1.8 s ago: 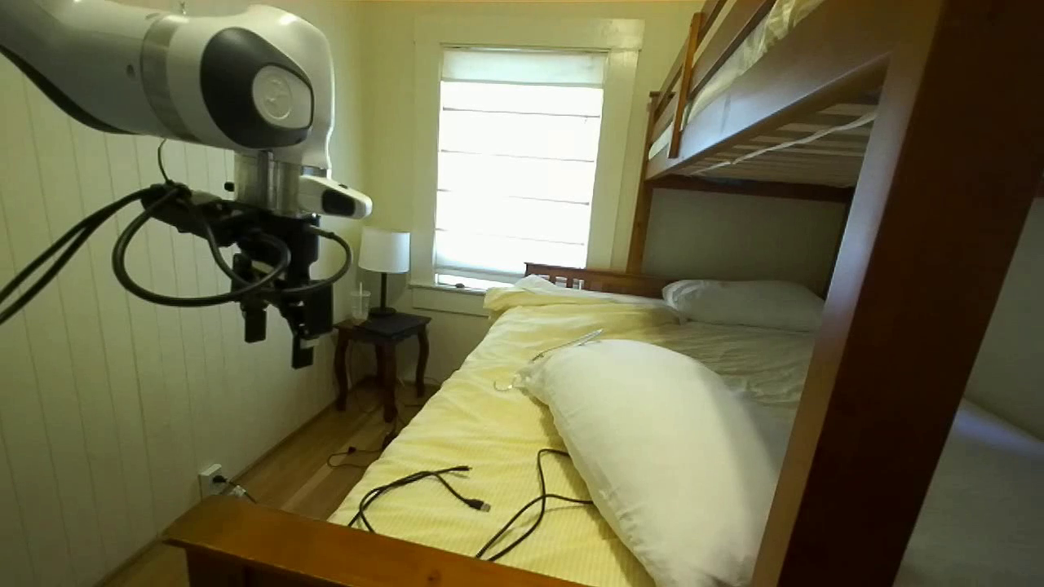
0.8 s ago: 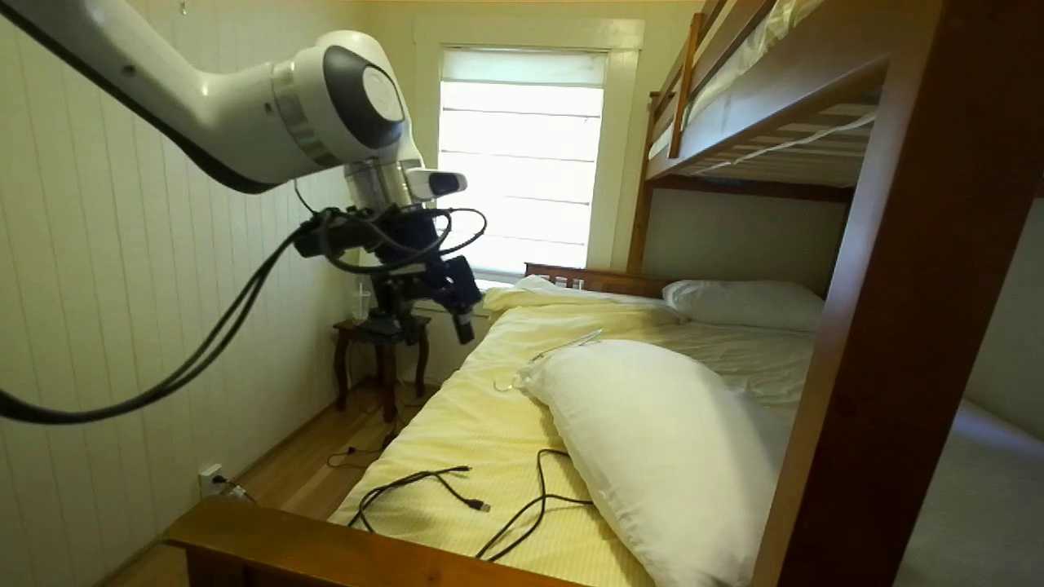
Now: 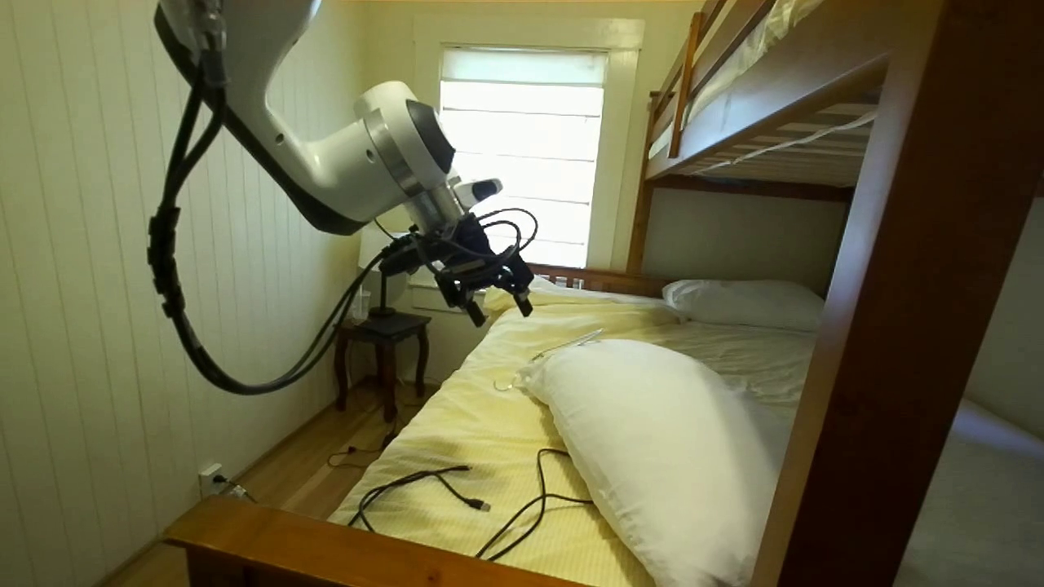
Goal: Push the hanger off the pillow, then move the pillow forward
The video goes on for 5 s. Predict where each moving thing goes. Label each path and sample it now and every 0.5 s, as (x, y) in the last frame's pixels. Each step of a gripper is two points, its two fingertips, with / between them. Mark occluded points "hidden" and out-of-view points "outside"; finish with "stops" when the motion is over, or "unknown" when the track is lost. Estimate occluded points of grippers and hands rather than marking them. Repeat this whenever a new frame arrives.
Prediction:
gripper: (526, 314)/(483, 324) (557, 309)/(513, 326) (589, 301)/(549, 324) (586, 296)/(547, 314) (611, 296)/(570, 311) (622, 305)/(581, 306) (610, 323)/(573, 314) (606, 332)/(571, 320) (604, 337)/(570, 328) (599, 341)/(567, 330) (597, 333)/(580, 326)

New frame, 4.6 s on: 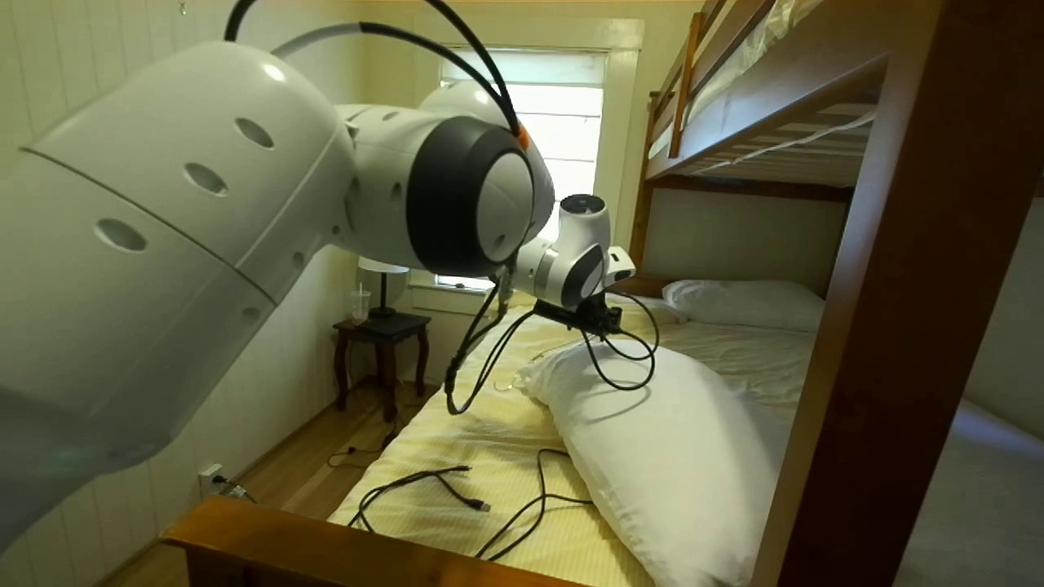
white clothes hanger: (550, 355) (549, 356) (543, 357) (540, 357) (533, 359) stops
gripper: (601, 339)/(570, 328) (595, 335)/(578, 328) (590, 340)/(569, 331) (586, 342)/(565, 333) (581, 349)/(563, 340) (568, 342)/(554, 336) (556, 344)/(544, 340) (559, 341)/(537, 341) (584, 345)/(582, 345) stops

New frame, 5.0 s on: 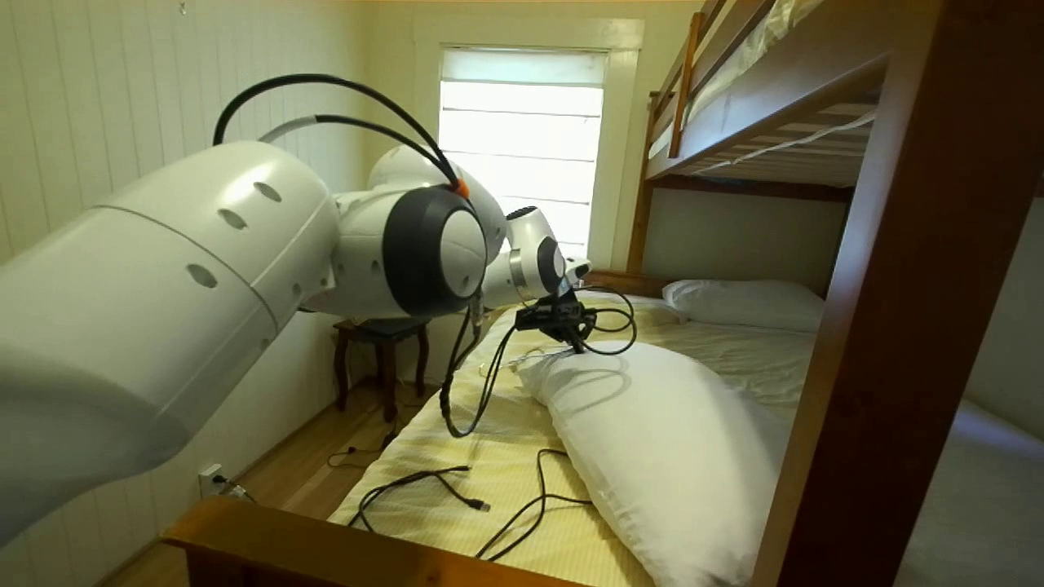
white clothes hanger: (528, 359) (522, 357) (519, 357) (517, 357) (515, 357) (514, 357) (512, 357) (512, 357) (512, 357) (509, 358) (501, 359)
gripper: (579, 351)/(579, 351) (573, 342)/(573, 342) (581, 328)/(581, 328) (608, 324)/(608, 324) (578, 327)/(574, 328) (578, 320)/(554, 332) (584, 329)/(552, 351) (599, 354)/(573, 370) (573, 357)/(564, 361) (562, 363)/(561, 363) (532, 358)/(531, 358)

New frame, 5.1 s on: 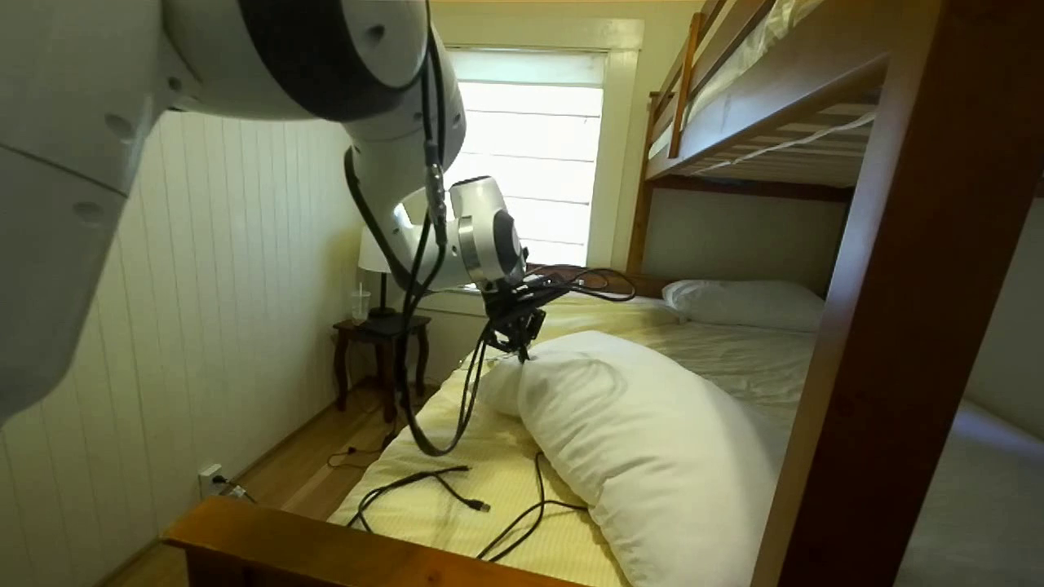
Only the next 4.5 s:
large white pillow: (649, 458) (632, 455) (611, 457) (600, 460) (592, 463) (585, 466) (568, 473) (558, 478) stops
gripper: (524, 361)/(524, 361) (518, 374)/(518, 375) (514, 390)/(514, 390) (484, 421)/(483, 422) (477, 432)/(477, 432) (474, 433)/(474, 434) (441, 458)/(441, 458) (445, 435)/(430, 441) (438, 255)/(384, 270) (422, 175)/(338, 193)

